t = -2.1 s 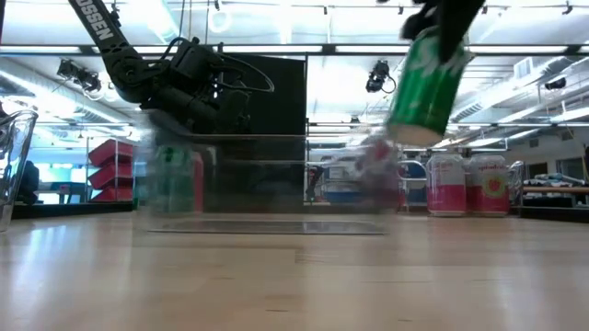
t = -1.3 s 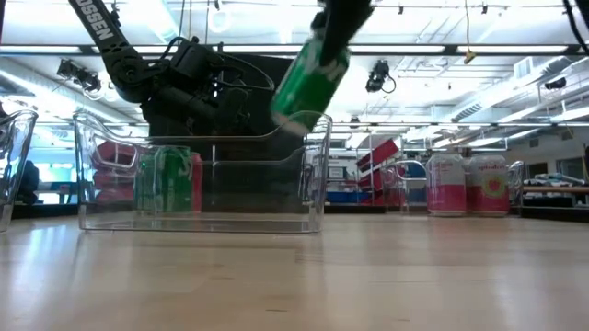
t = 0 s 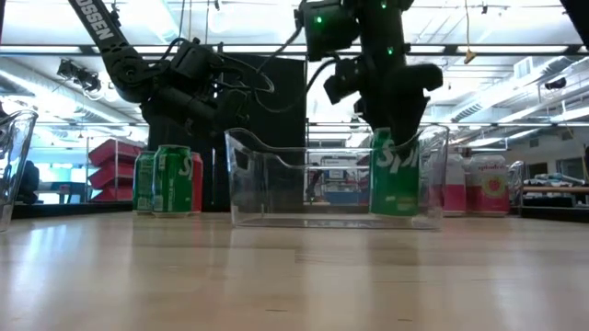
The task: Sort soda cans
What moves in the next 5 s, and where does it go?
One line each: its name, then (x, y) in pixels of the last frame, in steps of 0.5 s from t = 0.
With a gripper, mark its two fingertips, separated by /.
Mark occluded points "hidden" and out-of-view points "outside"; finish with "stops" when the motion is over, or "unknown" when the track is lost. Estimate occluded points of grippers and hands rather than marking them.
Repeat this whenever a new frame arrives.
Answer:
green Sprite can: hidden hidden hidden hidden hidden hidden hidden hidden hidden (453, 37) (430, 94)
robot's right gripper: (402, 157)/(388, 157) (387, 155)/(374, 152) (386, 105)/(377, 109) (471, 22)/(461, 37) outside outside outside outside outside outside/(445, 32) (425, 53)/(418, 78)

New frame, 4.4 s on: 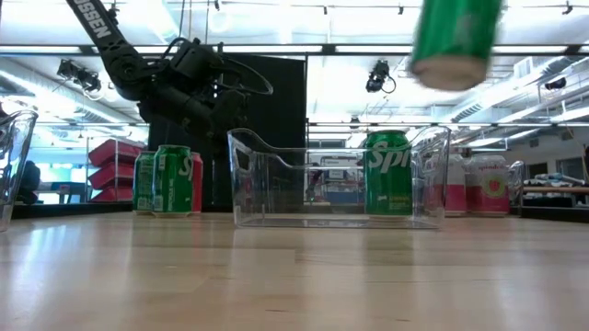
clear plastic bin: (339, 179) (341, 179) (342, 179) (351, 179) stops
green Sprite can: (457, 26) (434, 83) (411, 140) (415, 162) (415, 171) stops
robot's left gripper: (273, 157)/(273, 157) (272, 150)/(272, 150) (269, 155)/(269, 155) (268, 156)/(268, 156) (268, 157)/(268, 157) (259, 149)/(259, 149) (216, 100)/(216, 100) (156, 100)/(158, 97) (159, 123)/(168, 117) (166, 146)/(179, 143) (167, 162)/(178, 160)
robot's right gripper: outside/(472, 10) (420, 42)/(415, 67) (425, 110)/(417, 124) (427, 147)/(420, 154) (419, 124)/(414, 133) (399, 71)/(395, 78) (337, 54)/(337, 54) (344, 53)/(344, 53) (340, 45)/(340, 45) (344, 38)/(344, 38) (346, 35)/(346, 35)

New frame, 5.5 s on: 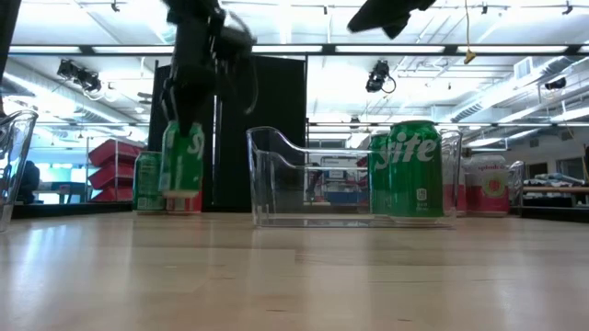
clear plastic bin: (354, 179) (354, 179) (354, 179) (337, 179) (328, 179) (324, 179) (322, 179) (322, 179) (322, 179) (322, 179) (317, 179)
green Sprite can: (393, 175) (393, 175) (393, 175) (381, 175) (375, 175) (372, 175) (369, 175) stops
green Sprite can: (415, 171) (415, 171) (415, 171) (401, 171) (394, 171) (390, 171) (388, 171) stops
green Sprite can: (182, 159) (234, 133) (285, 106) (317, 114) (326, 133) (330, 166) (335, 170) (335, 170) (335, 170) (335, 170) (329, 170)
robot's left gripper: (177, 139)/(183, 135) (228, 60)/(234, 46) (270, 77)/(272, 62) (302, 95)/(303, 79) (310, 114)/(312, 102) (317, 145)/(320, 134) (326, 147)/(333, 127) (321, 113)/(325, 86) (297, 94)/(296, 83) (250, 98)/(250, 90) (166, 103)/(177, 100)
robot's right gripper: (352, 28)/(352, 28) (424, 39)/(424, 39) (452, 131)/(452, 131) (426, 157)/(426, 157) (413, 167)/(413, 167) (411, 165)/(411, 165) (410, 164)/(410, 164) (411, 164)/(411, 164) (412, 165)/(412, 165) (412, 163)/(412, 163) (408, 161)/(408, 161)

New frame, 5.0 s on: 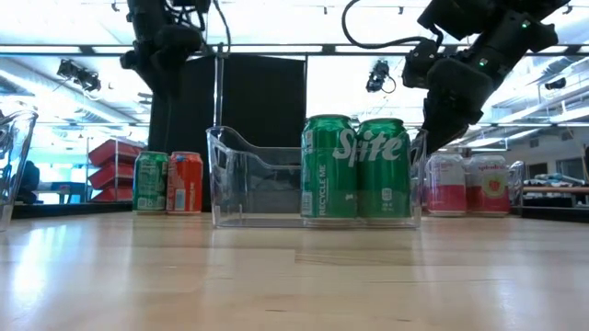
clear plastic bin: (317, 179) (315, 179) (315, 179) (315, 179) (315, 179) (315, 179) (315, 179) (315, 179) (314, 179) (310, 179) (302, 179)
green Sprite can: (384, 171) (382, 171) (382, 171) (382, 171) (382, 171) (382, 171) (382, 171) (382, 171) (381, 171) (378, 171) (370, 171)
green Sprite can: (329, 170) (328, 170) (328, 170) (328, 170) (328, 170) (328, 170) (328, 170) (328, 170) (327, 170) (323, 170) (315, 170)
green Sprite can: (151, 183) (151, 183) (151, 183) (151, 183) (151, 183) (152, 183) (155, 183) (164, 183) (163, 182) (172, 172) (208, 149)
red cola can: (185, 183) (185, 183) (185, 183) (185, 183) (185, 183) (185, 183) (188, 183) (194, 183) (197, 183) (199, 183) (204, 183)
robot's left gripper: (166, 103)/(177, 100) (155, 118)/(165, 117) (146, 121)/(147, 121) (148, 121)/(154, 122) (144, 141)/(157, 144) (136, 160)/(148, 163) (139, 165)/(150, 168) (155, 167)/(168, 168) (150, 166)/(160, 167) (146, 152)/(155, 151) (164, 110)/(171, 107)

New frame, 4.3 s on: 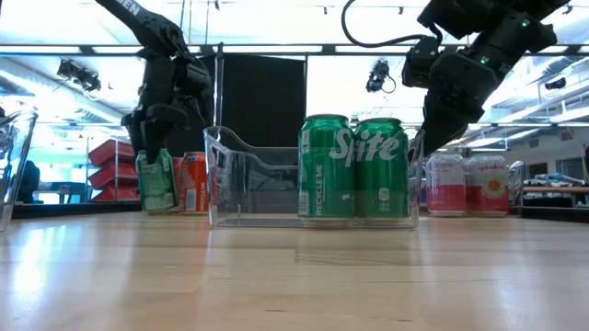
clear plastic bin: (314, 179) (305, 179) (297, 179) (288, 179) stops
green Sprite can: (381, 171) (373, 171) (365, 171) (357, 171) (356, 171) stops
green Sprite can: (327, 170) (318, 170) (310, 170) (301, 170) (300, 170) stops
green Sprite can: (157, 181) (193, 158) (229, 136) (265, 113) (270, 136) (274, 158) (274, 173) (270, 174) (270, 174) (276, 174) (284, 174)
red cola can: (197, 183) (202, 183) (207, 183) stops
robot's left gripper: (141, 162)/(149, 162) (150, 132)/(157, 130) (193, 81)/(199, 74) (249, 97)/(250, 89) (281, 125)/(278, 118) (288, 140)/(285, 135) (282, 140)/(278, 134) (277, 111)/(275, 106) (236, 138)/(235, 137) (267, 165)/(267, 165) (264, 156)/(264, 156)
robot's right gripper: (409, 160)/(409, 160) (409, 160)/(409, 160) (409, 159)/(409, 159) (392, 147)/(392, 147) (391, 147)/(391, 147) (392, 148)/(392, 148) (392, 148)/(392, 148) (392, 148)/(392, 148) (392, 148)/(392, 148) (392, 148)/(392, 148) (390, 141)/(390, 141)

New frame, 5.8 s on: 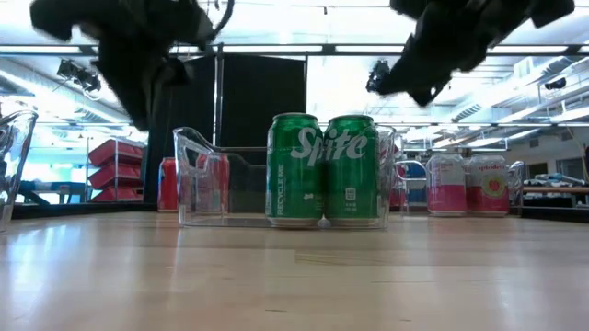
clear plastic bin: (283, 179) (298, 181) (326, 184) (333, 186) (336, 187) (329, 188) stops
green Sprite can: (351, 171) (363, 172) (378, 178) (376, 181) (378, 182) (368, 184) stops
green Sprite can: (294, 170) (307, 172) (333, 177) (338, 181) (341, 182) (335, 183) stops
clear plastic bin: (9, 171) (9, 171) (9, 171) (9, 171) (9, 171) (9, 171) (9, 171) (9, 171) (9, 171) (42, 176) (69, 179)
robot's left gripper: (149, 130)/(149, 130) (192, 169)/(192, 169) (241, 167)/(241, 167) (255, 165)/(255, 165) (271, 175)/(271, 175) (268, 173)/(268, 173) (280, 166)/(280, 166) (226, 126)/(226, 126) (88, 96)/(88, 96) (3, 135)/(3, 135) (192, 150)/(192, 150)
robot's right gripper: (378, 93)/(378, 93) (364, 148)/(364, 148) (366, 168)/(366, 168) (373, 174)/(373, 174) (370, 173)/(370, 173) (368, 173)/(368, 173) (368, 172)/(368, 172) (360, 130)/(360, 130) (352, 122)/(352, 122) stops

